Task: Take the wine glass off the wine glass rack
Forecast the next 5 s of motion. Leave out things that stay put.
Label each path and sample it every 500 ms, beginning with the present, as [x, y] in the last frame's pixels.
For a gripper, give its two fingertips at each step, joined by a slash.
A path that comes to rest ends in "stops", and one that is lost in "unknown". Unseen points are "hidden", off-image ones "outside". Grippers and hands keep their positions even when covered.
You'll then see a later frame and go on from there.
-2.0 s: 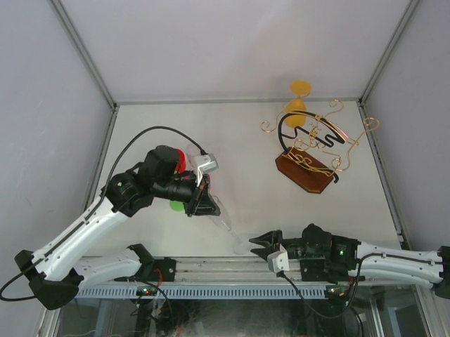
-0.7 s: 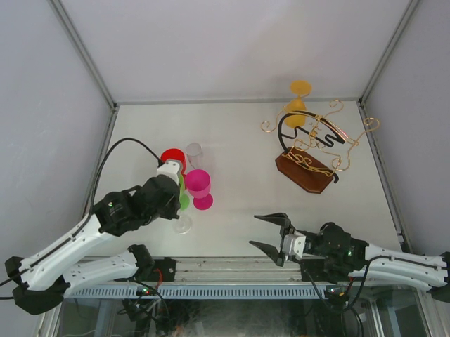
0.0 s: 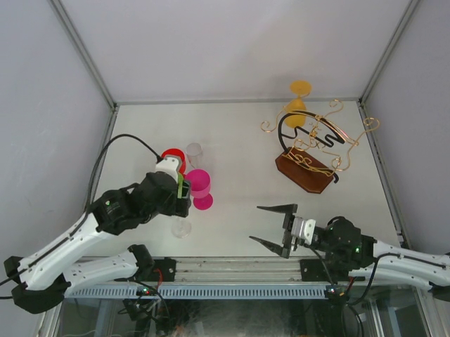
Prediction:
robot's left gripper: [167, 197]/[189, 202] [149, 190]/[176, 194] [124, 180]/[153, 176] [114, 199]/[139, 189] [116, 200]/[139, 188] stops
robot's right gripper: [250, 234]/[257, 207] [253, 185]/[273, 164] [289, 120]/[316, 113] [315, 89]/[335, 95] [311, 69]/[325, 78] [307, 83]/[317, 91] [305, 89]/[313, 95] [308, 88]/[312, 92] stops

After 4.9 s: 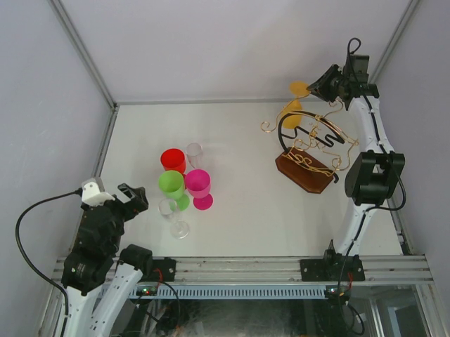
orange wine glass: [294, 106] [298, 106] [303, 104] [306, 99] [295, 95] [276, 106] [261, 113] [263, 107] [266, 100] stops
robot's right gripper: [308, 89]/[311, 92] [309, 88]/[310, 89] [311, 87]/[311, 87] [311, 87]/[311, 87] [314, 85]/[314, 85] [316, 79]/[323, 86] [302, 83]/[313, 88] [242, 80]/[259, 77] [220, 109]/[234, 106] [223, 108]/[236, 106] [238, 103]/[249, 103]

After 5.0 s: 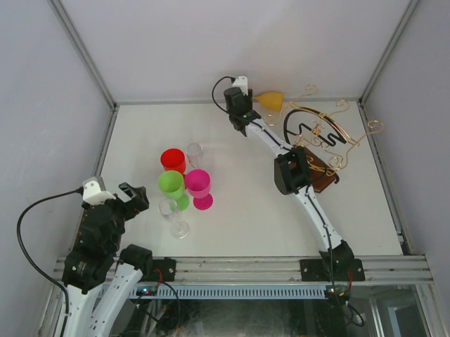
orange wine glass: [266, 100] [266, 100] [266, 100] [267, 100] [267, 100] [267, 100] [267, 99] [266, 98] [257, 98] [246, 99] [236, 100]
gold wire rack with wooden base: [316, 144] [318, 142] [319, 140] [324, 136] [331, 134] stops
robot's right gripper: [237, 103]/[249, 103] [247, 93]/[257, 94] [252, 94]/[262, 96] [264, 89]/[277, 92] [273, 87]/[288, 92] [274, 90]/[288, 96] [272, 93]/[285, 99] [275, 95]/[289, 101] [270, 98]/[277, 101] [254, 100]/[257, 100] [247, 99]/[251, 101]

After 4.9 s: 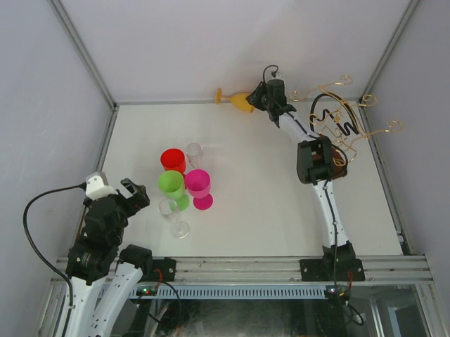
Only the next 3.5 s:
orange wine glass: [237, 100] [232, 99] [237, 102] [247, 121] [249, 170] [224, 212] [212, 221] [207, 222]
robot's right gripper: [247, 99]/[252, 101] [238, 100]/[239, 100] [228, 95]/[228, 95] [253, 126]/[253, 126] [257, 176]/[258, 176] [229, 220]/[230, 220] [205, 228]/[206, 226] [201, 215]/[215, 196]

